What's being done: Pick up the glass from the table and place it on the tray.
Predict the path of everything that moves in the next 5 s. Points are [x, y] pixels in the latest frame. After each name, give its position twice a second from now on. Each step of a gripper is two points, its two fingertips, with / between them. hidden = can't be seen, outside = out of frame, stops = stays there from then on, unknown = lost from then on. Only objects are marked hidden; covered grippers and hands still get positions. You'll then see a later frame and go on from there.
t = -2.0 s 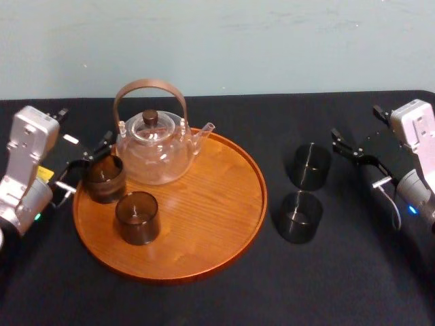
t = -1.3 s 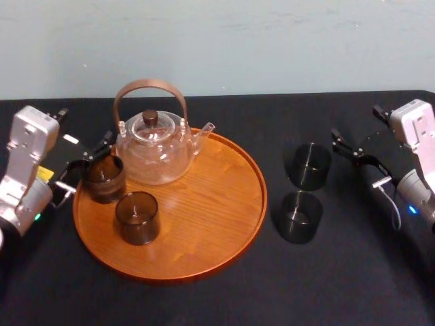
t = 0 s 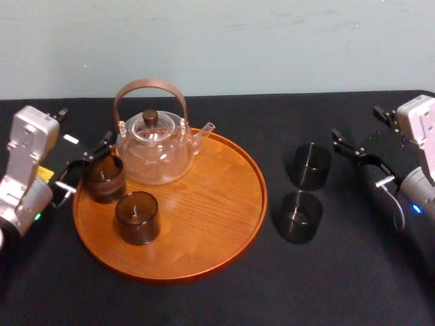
robot's right gripper: [336, 129]/[375, 110] [339, 140]/[377, 122] [340, 171]/[375, 150] [333, 207]/[361, 179] [328, 227]/[352, 196] [319, 234]/[342, 202] [309, 231]/[332, 201] [300, 228]/[323, 198] [293, 222]/[316, 193] [290, 223]/[312, 193] [291, 221]/[312, 194]

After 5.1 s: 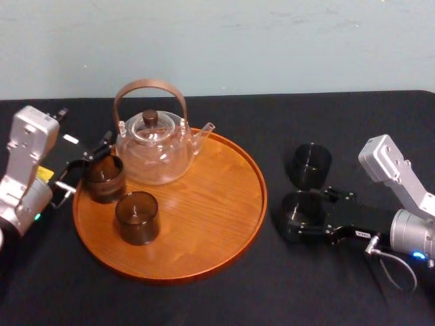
smoky glass cup: [300, 217] [300, 217] [302, 204] [292, 192] [263, 182] [230, 188] [211, 205] [206, 220] [205, 226] stops
robot's right gripper: [292, 221]/[312, 194] [292, 221]/[312, 194] [294, 210]/[315, 183] [287, 198]/[306, 168] [257, 188]/[275, 157] [222, 194]/[238, 161] [205, 213]/[219, 179] [199, 229]/[213, 195] [198, 235]/[211, 201] stops

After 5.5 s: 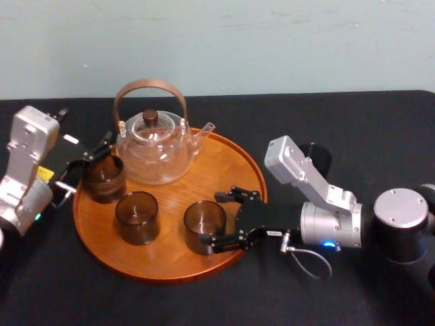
robot's right gripper: [200, 234]/[216, 198] [220, 233]/[235, 195] [258, 221]/[275, 184] [298, 176]/[323, 147] [323, 156]/[354, 133] [320, 169]/[351, 149] [314, 175]/[343, 157] [307, 173]/[337, 156] [306, 170]/[336, 154] [299, 169]/[327, 152] [295, 168]/[323, 151]

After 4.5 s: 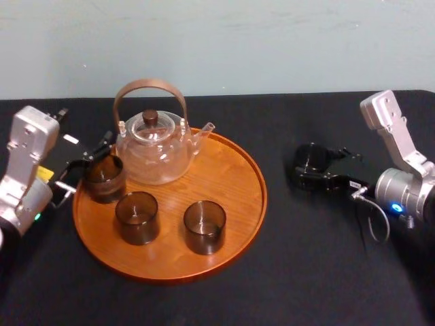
smoky glass cup: [310, 166] [310, 166] [310, 166] [299, 161] [282, 151] [264, 142] [250, 151] [237, 165] [230, 175] [229, 179] [229, 181]
robot's right gripper: [299, 169]/[327, 152] [295, 168]/[323, 151] [296, 167]/[322, 152] [297, 165]/[323, 150] [288, 144]/[312, 125] [255, 142]/[277, 119] [227, 160]/[246, 134] [218, 174]/[236, 148] [217, 183]/[236, 158] [217, 186]/[236, 161] [217, 187]/[237, 159]

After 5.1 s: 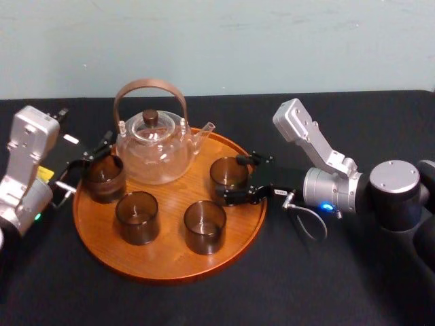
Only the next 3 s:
robot's right gripper: [217, 187]/[237, 159] [224, 186]/[244, 159] [255, 188]/[274, 158] [288, 160]/[313, 132] [320, 134]/[355, 114] [321, 145]/[356, 127] [320, 145]/[355, 128]

